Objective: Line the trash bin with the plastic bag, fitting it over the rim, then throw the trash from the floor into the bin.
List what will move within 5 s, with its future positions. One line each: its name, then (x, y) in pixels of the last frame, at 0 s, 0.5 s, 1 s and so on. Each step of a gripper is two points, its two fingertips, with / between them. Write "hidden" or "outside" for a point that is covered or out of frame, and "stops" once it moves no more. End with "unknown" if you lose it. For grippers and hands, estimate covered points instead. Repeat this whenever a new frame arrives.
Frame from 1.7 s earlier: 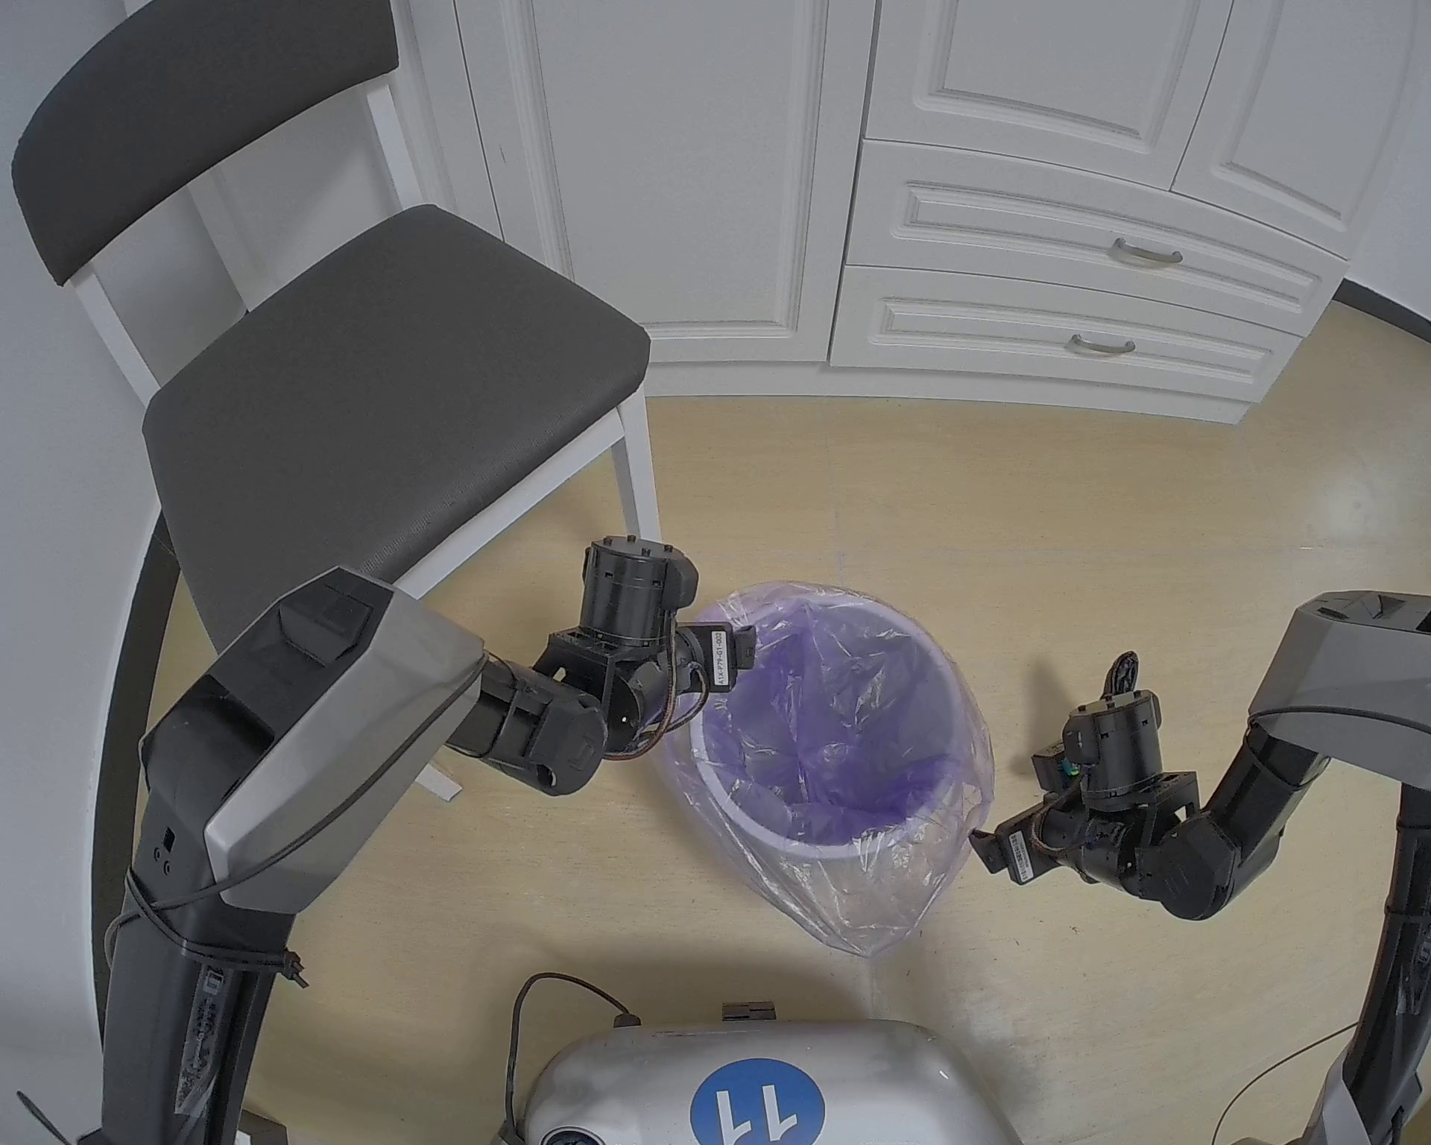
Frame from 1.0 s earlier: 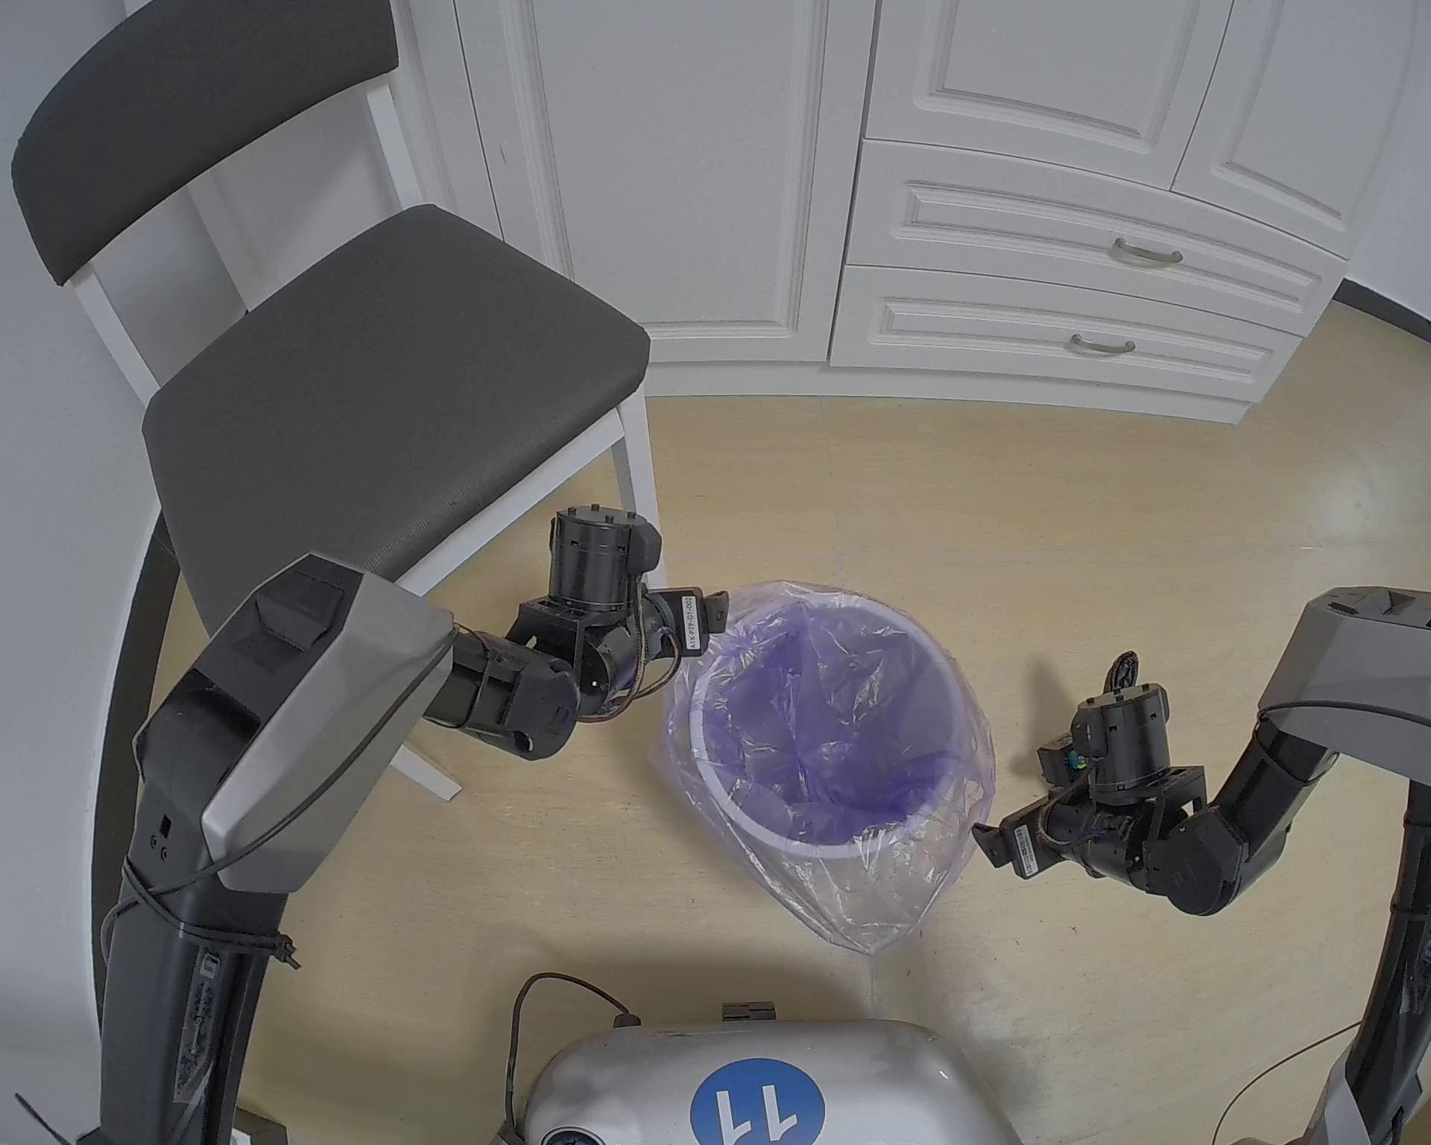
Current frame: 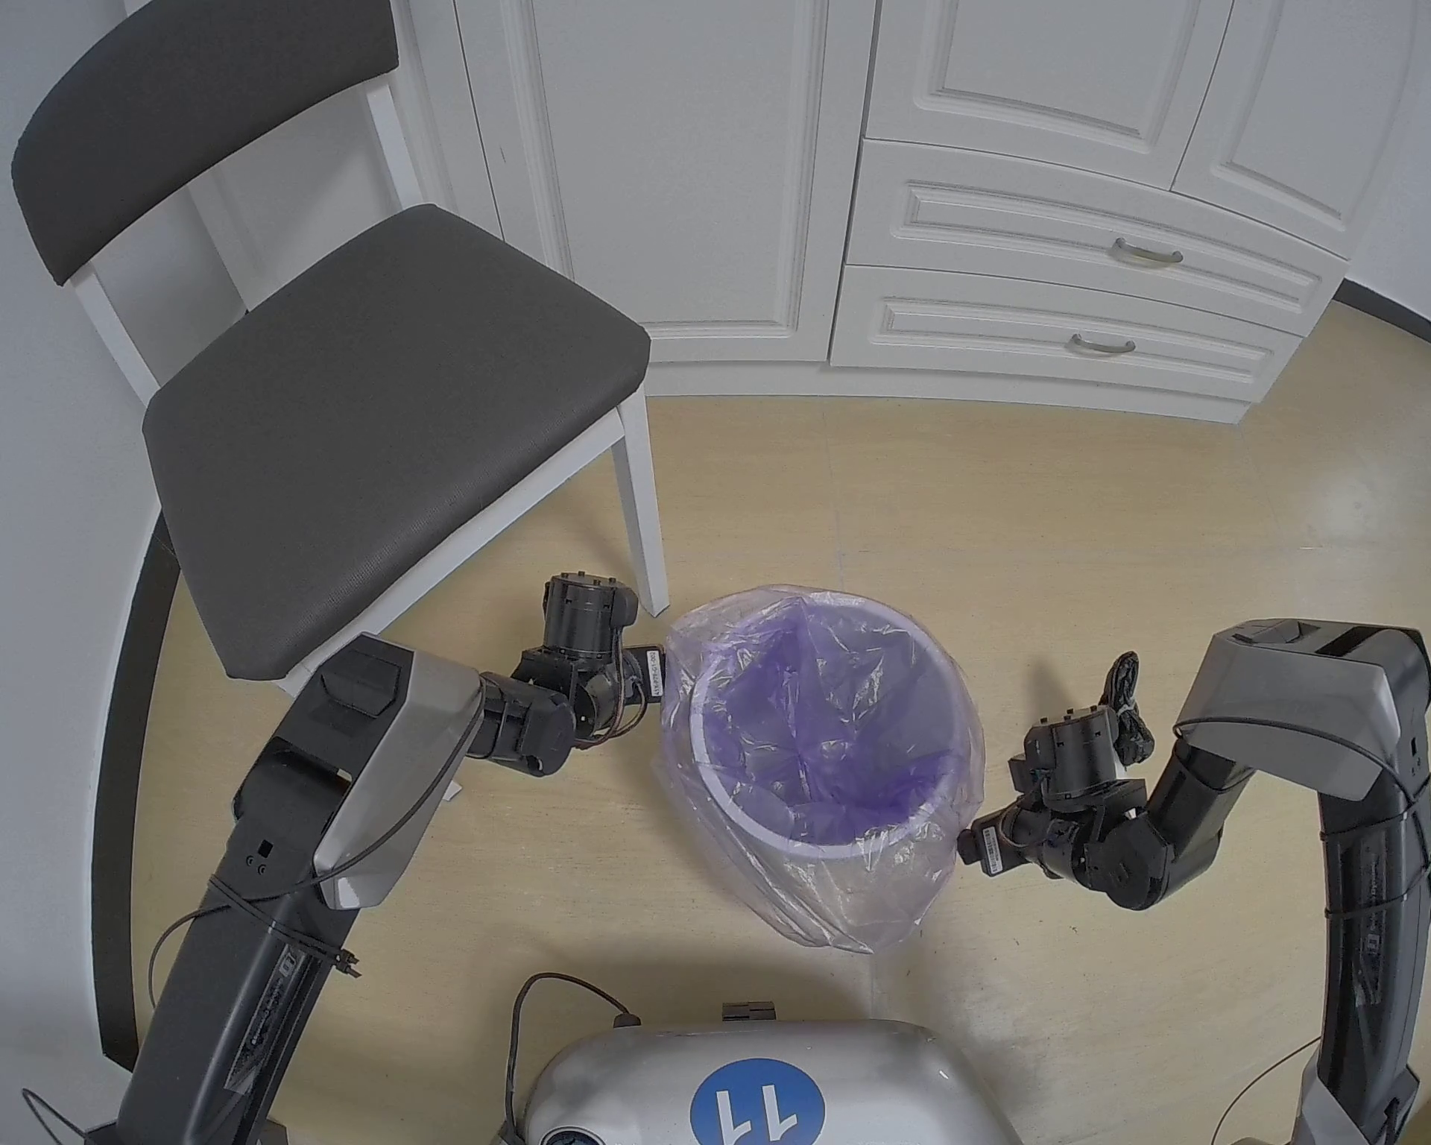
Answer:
robot's left gripper: (588, 668)/(676, 661) (549, 702)/(642, 702) (500, 656)/(604, 673) (509, 626)/(617, 641) (565, 616)/(669, 634) (600, 641)/(695, 659) (603, 652)/(692, 667) (612, 690)/(699, 706) (578, 705)/(666, 719) (532, 674)/(625, 687) (598, 627)/(697, 616)
robot's right gripper: (960, 833)/(1046, 797) (984, 834)/(1068, 796) (989, 821)/(1067, 784) (983, 825)/(1059, 786) (952, 817)/(1031, 795) (942, 830)/(1020, 809) (941, 832)/(1019, 811) (937, 816)/(1016, 803) (926, 762)/(1006, 770) (926, 785)/(1007, 795) (927, 784)/(1007, 796)

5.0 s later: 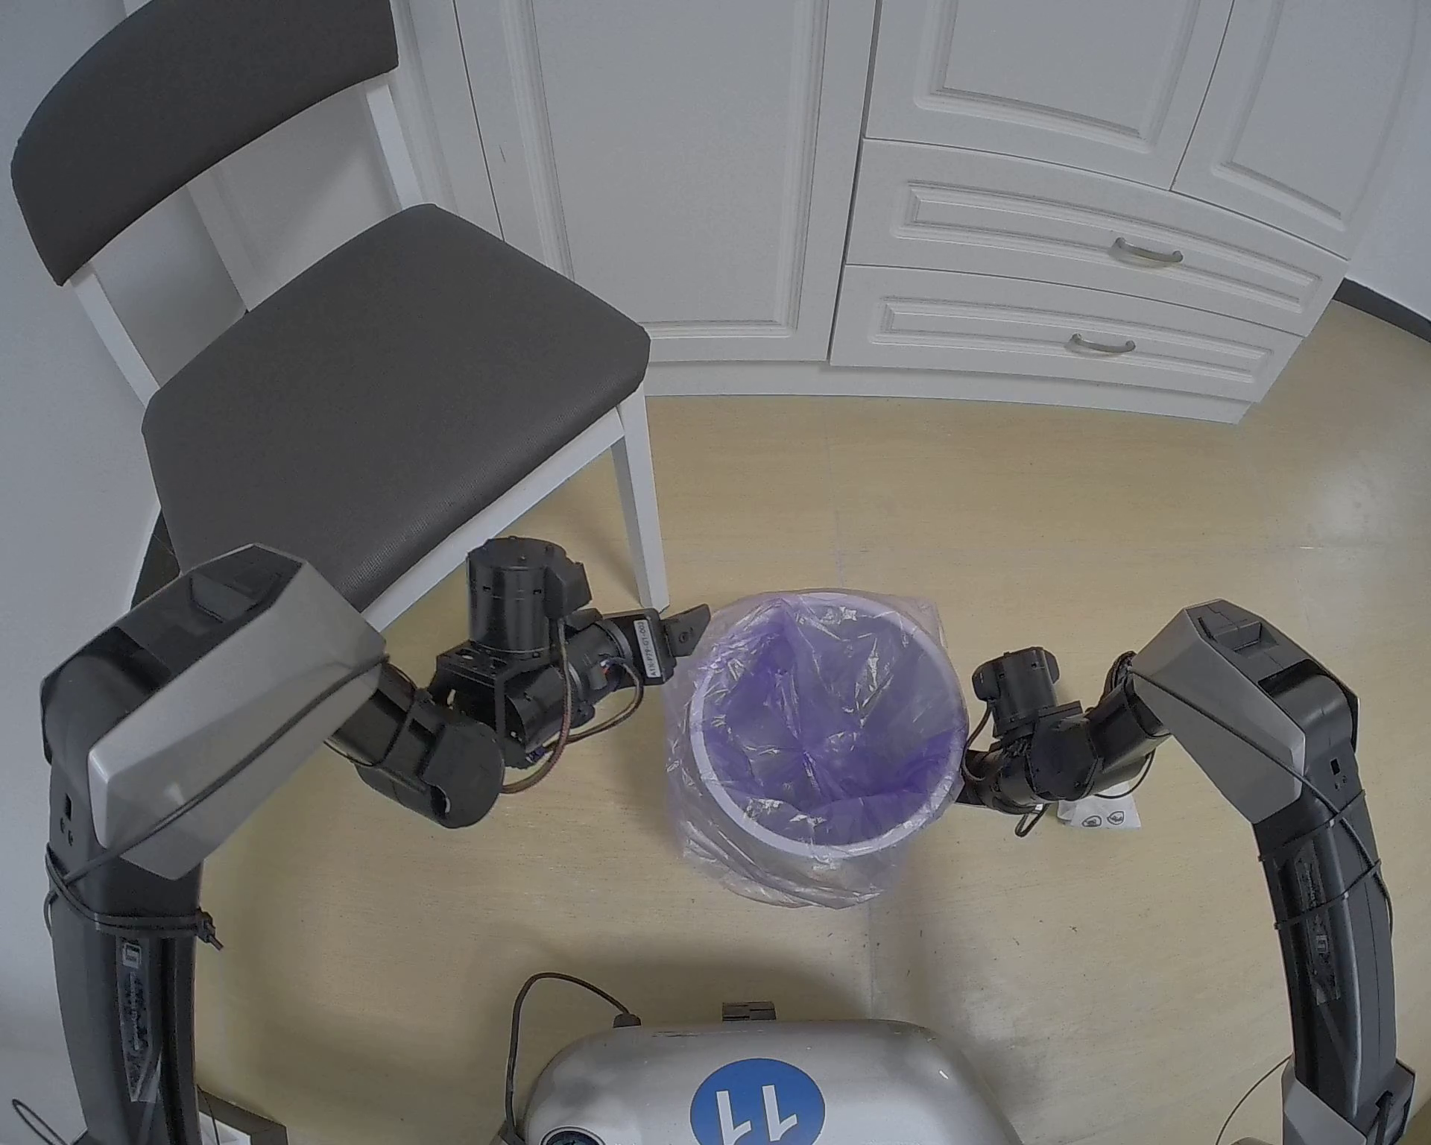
robot's left gripper: (604, 630)/(702, 618) (642, 661)/(737, 641) (691, 654)/(701, 651) (674, 641)/(679, 639) (676, 666)/(681, 665) (623, 675)/(704, 654) (592, 656)/(681, 635) (531, 673)/(633, 668) (490, 687)/(604, 689) (496, 696)/(611, 699) (497, 723)/(610, 727)
robot's right gripper: (927, 784)/(1007, 797) (927, 785)/(1007, 798) (926, 785)/(1007, 798) (926, 785)/(1007, 798) (927, 785)/(1008, 798) (927, 784)/(1007, 798) (946, 785)/(1029, 791) (1017, 745)/(1066, 736) (969, 688)/(974, 686) (785, 745)/(791, 743) (782, 743)/(787, 741)

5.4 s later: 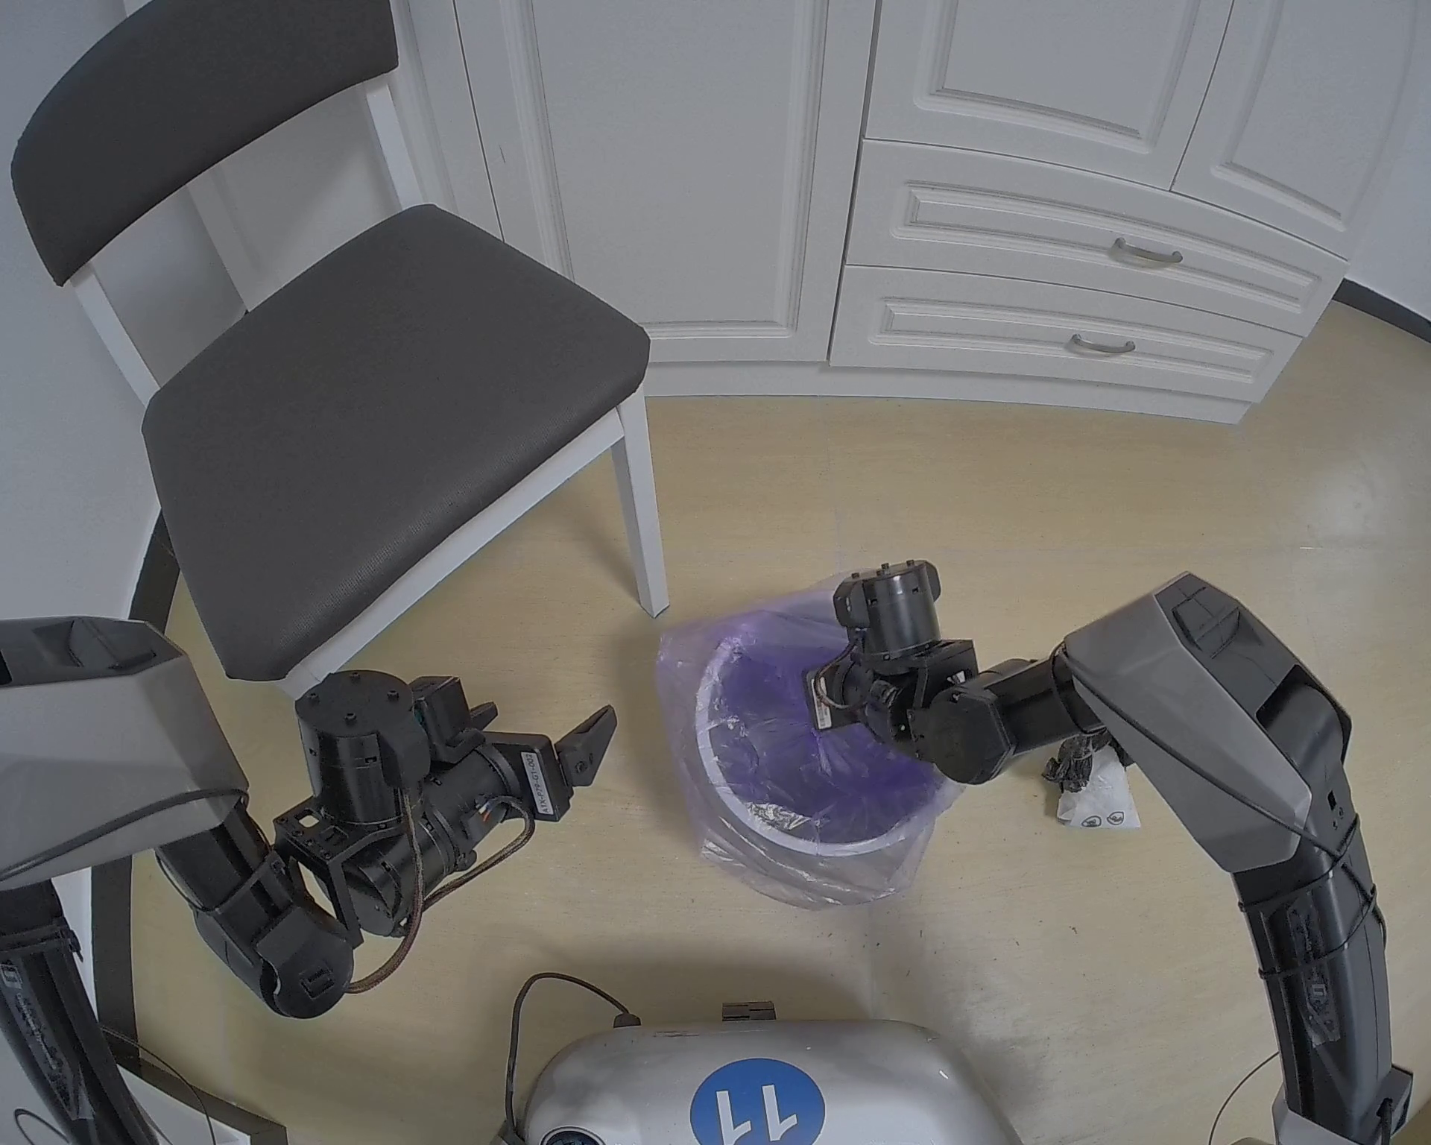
robot's left gripper: (496, 717)/(609, 721) (493, 718)/(606, 723) (493, 720)/(605, 725) (487, 697)/(607, 706) (448, 640)/(578, 657) (321, 580)/(451, 606) (133, 472)/(243, 466) (115, 524)/(234, 547) (146, 536)/(265, 555) (193, 593)/(315, 618) (207, 605)/(330, 634)
robot's right gripper: (839, 673)/(844, 672) (869, 616)/(874, 615) (858, 666)/(863, 666) (925, 681)/(953, 681) (1117, 655)/(1214, 666) (1374, 739)/outside outside (1416, 635)/outside (1300, 615)/(1377, 605) (1194, 661)/(1282, 670) (1186, 643)/(1270, 654)

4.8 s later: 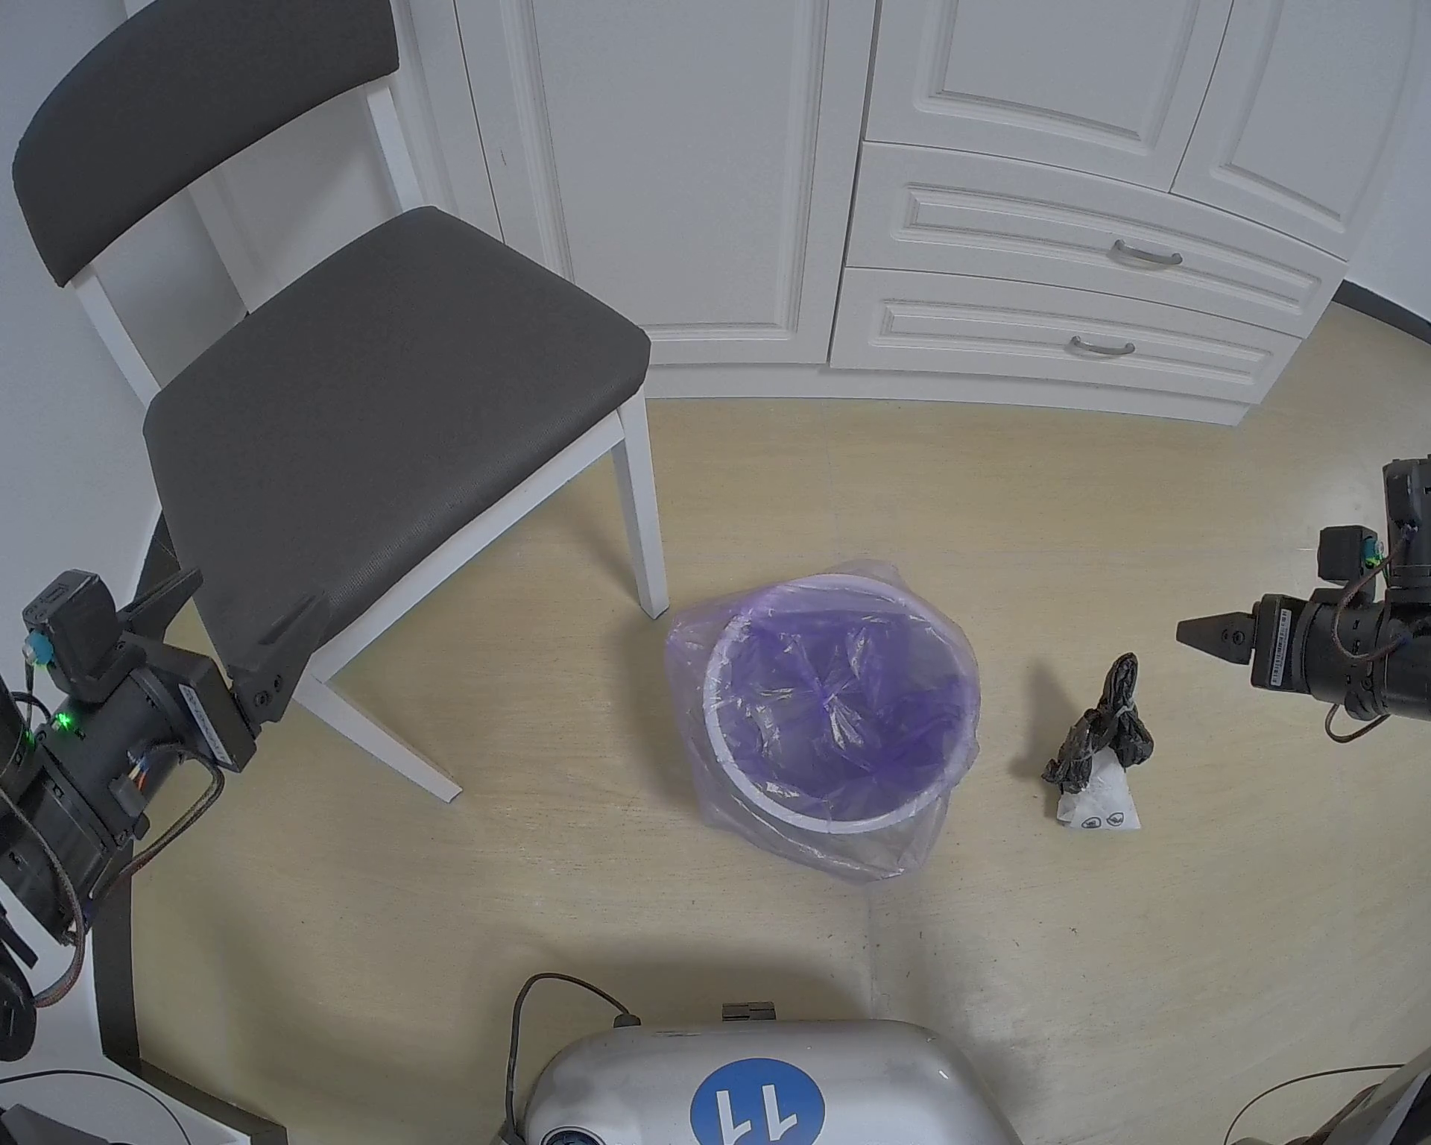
crumpled black and white trash: (1100, 749) (1100, 749) (1100, 749) (1100, 749) (1100, 749) (1100, 749) (1089, 767) (1077, 806) (1078, 816) (1084, 821) (1091, 818)
robot's left gripper: (203, 583)/(324, 604) (168, 611)/(289, 651) (173, 592)/(295, 632) (168, 663)/(292, 706) (174, 630)/(296, 651) (189, 629)/(311, 648) (206, 613)/(328, 628) (233, 646)/(355, 666) (247, 624)/(370, 641) (256, 641)/(379, 662) (241, 629)/(363, 647)
robot's right gripper: (1183, 634)/(1267, 647) (1227, 668)/(1309, 661) (1259, 670)/(1333, 670) (1236, 677)/(1308, 694) (1155, 745)/(1232, 758) (1087, 723)/(1156, 737) (1053, 746)/(1118, 750) (1048, 794)/(1113, 793) (1048, 804)/(1112, 801) (1082, 803)/(1087, 803) (1093, 794)/(1097, 795)

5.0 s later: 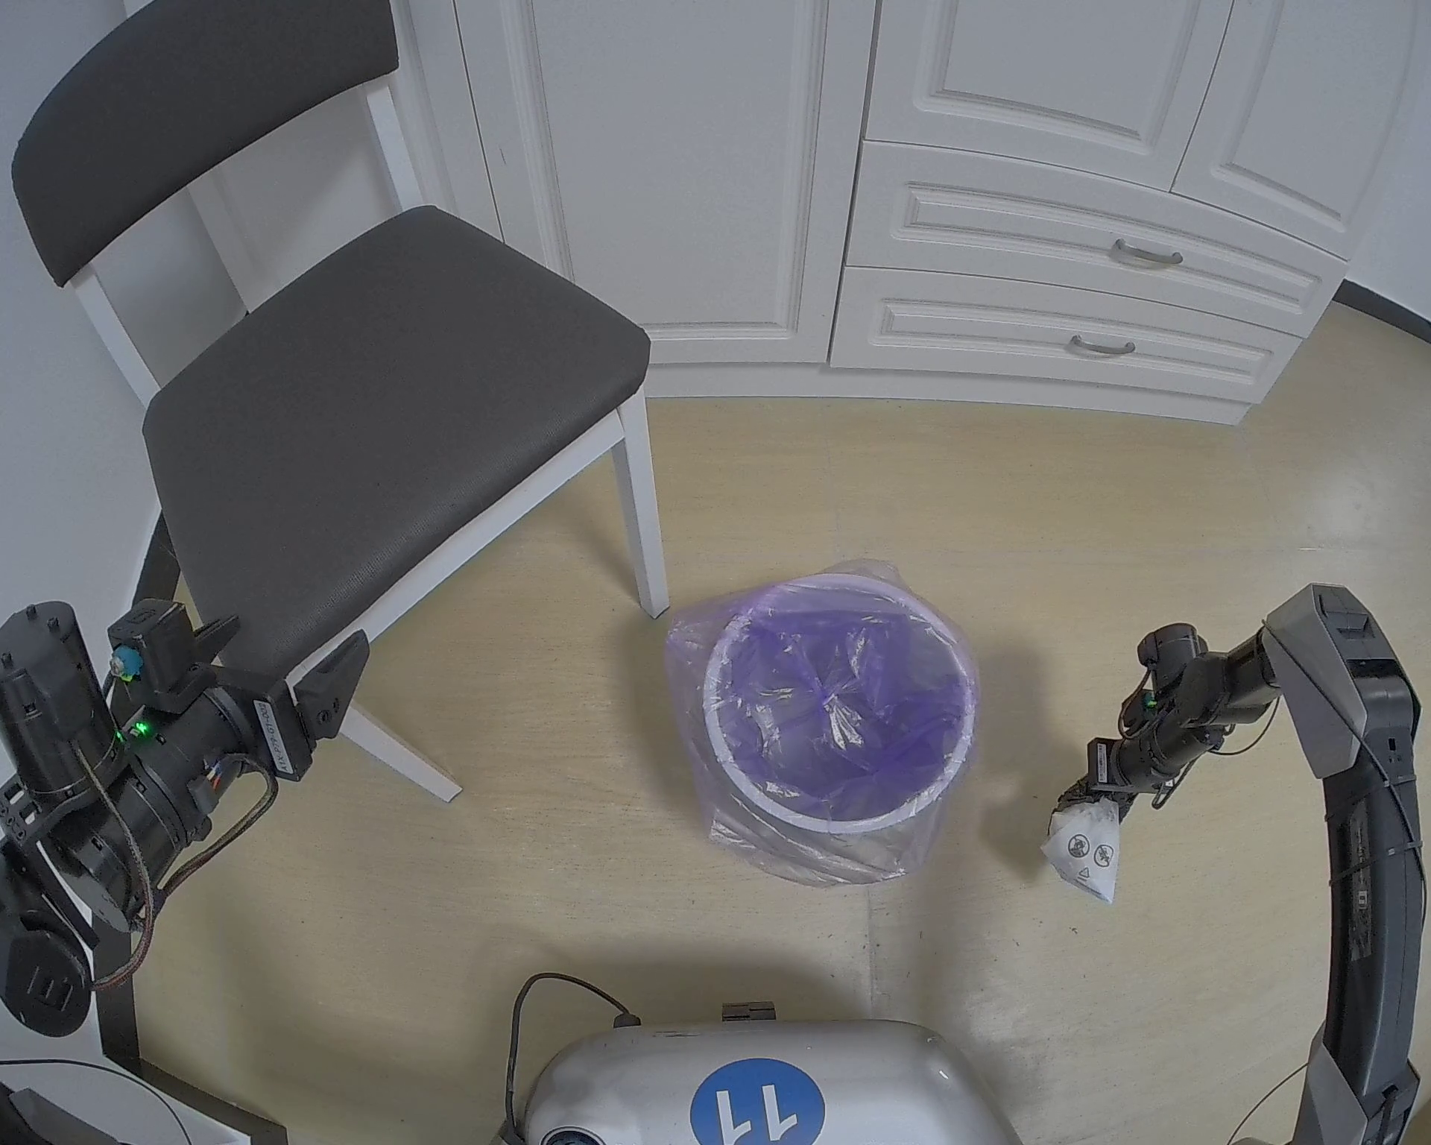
crumpled black and white trash: (1091, 818) (1096, 803) (1131, 772) (1183, 725) (1225, 702) (1226, 702) (1186, 693) (1127, 686) (1068, 679) (1003, 680) (928, 692)
robot's left gripper: (241, 629)/(363, 647) (229, 620)/(350, 635) (225, 619)/(346, 634) (214, 609)/(336, 628) (209, 605)/(332, 623) (203, 591)/(325, 607) (187, 578)/(310, 592) (178, 566)/(300, 578) (179, 560)/(302, 575) (184, 564)/(308, 581) (192, 572)/(315, 588)
robot's right gripper: (1093, 794)/(1097, 795) (1098, 775)/(1102, 776) (1134, 736)/(1138, 737) (1186, 677)/(1190, 677) (1229, 652)/(1234, 652) (1232, 630)/(1236, 630) (1213, 665)/(1219, 663) (1162, 662)/(1169, 659) (1090, 642)/(1098, 640) (1011, 623)/(1020, 622) (934, 656)/(943, 654)

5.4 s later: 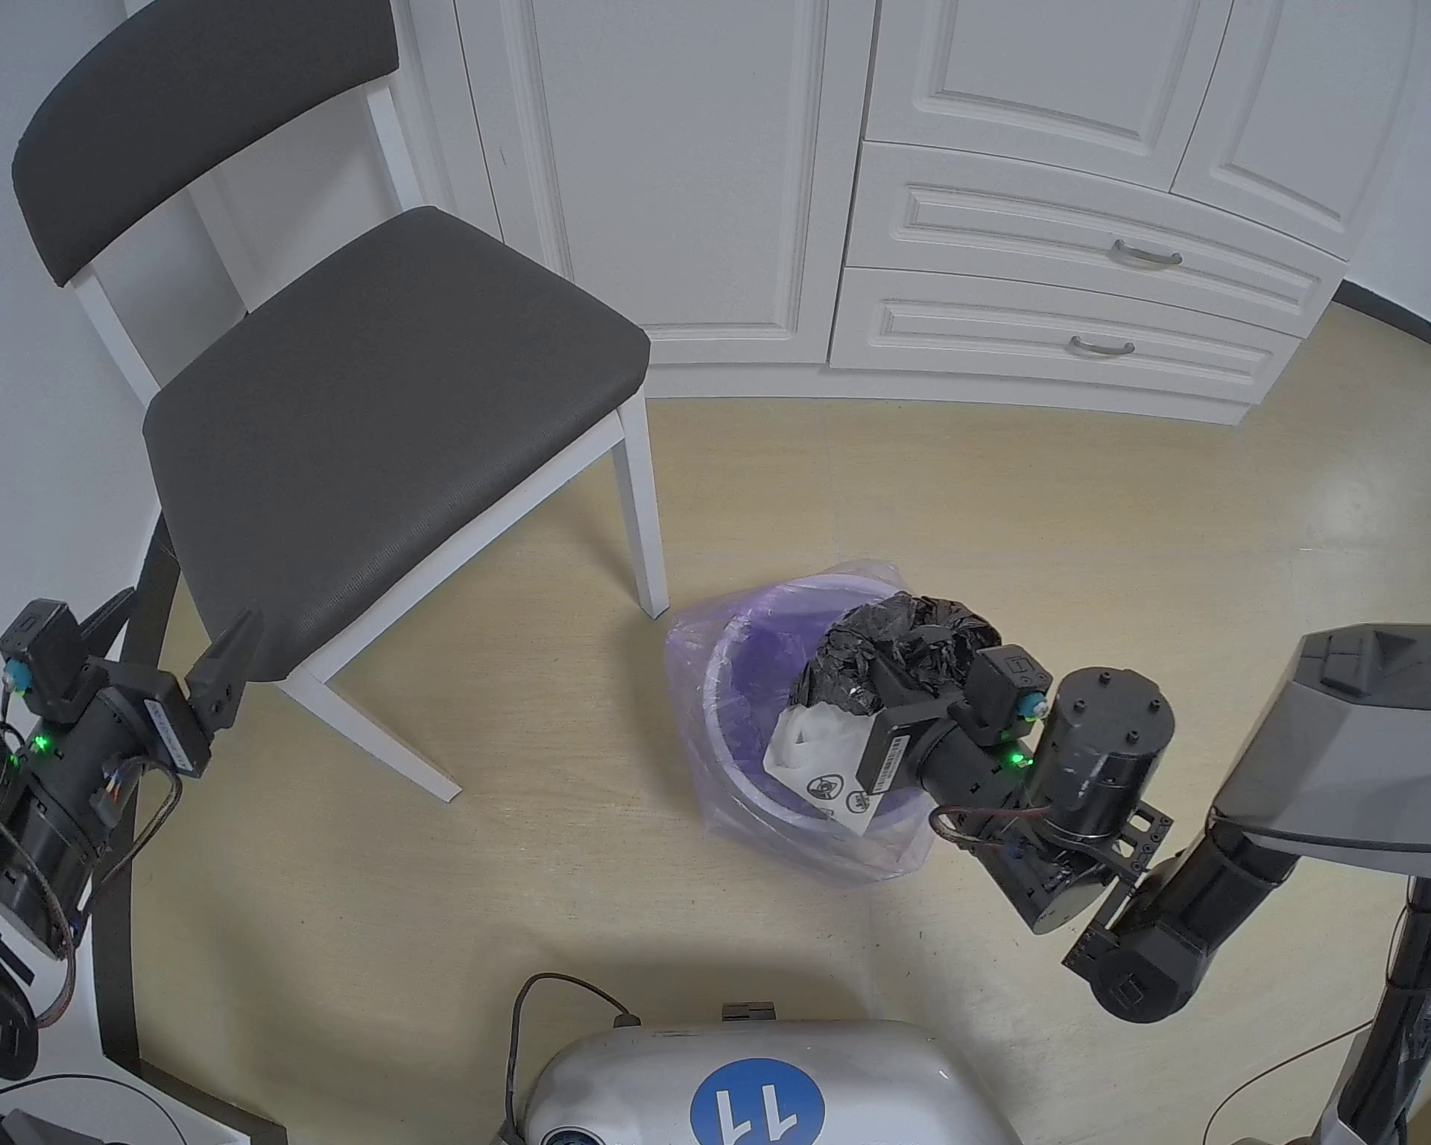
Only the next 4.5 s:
crumpled black and white trash: (867, 702) (860, 691) (858, 686) (861, 684) (865, 682) (864, 679) (861, 676) (863, 674) (859, 677) (850, 688)
robot's left gripper: (138, 604)/(257, 617) (35, 714)/(141, 725) outside/(81, 898) (15, 945)/(103, 965) (54, 959)/(154, 1005) (64, 963)/(167, 1016) stops

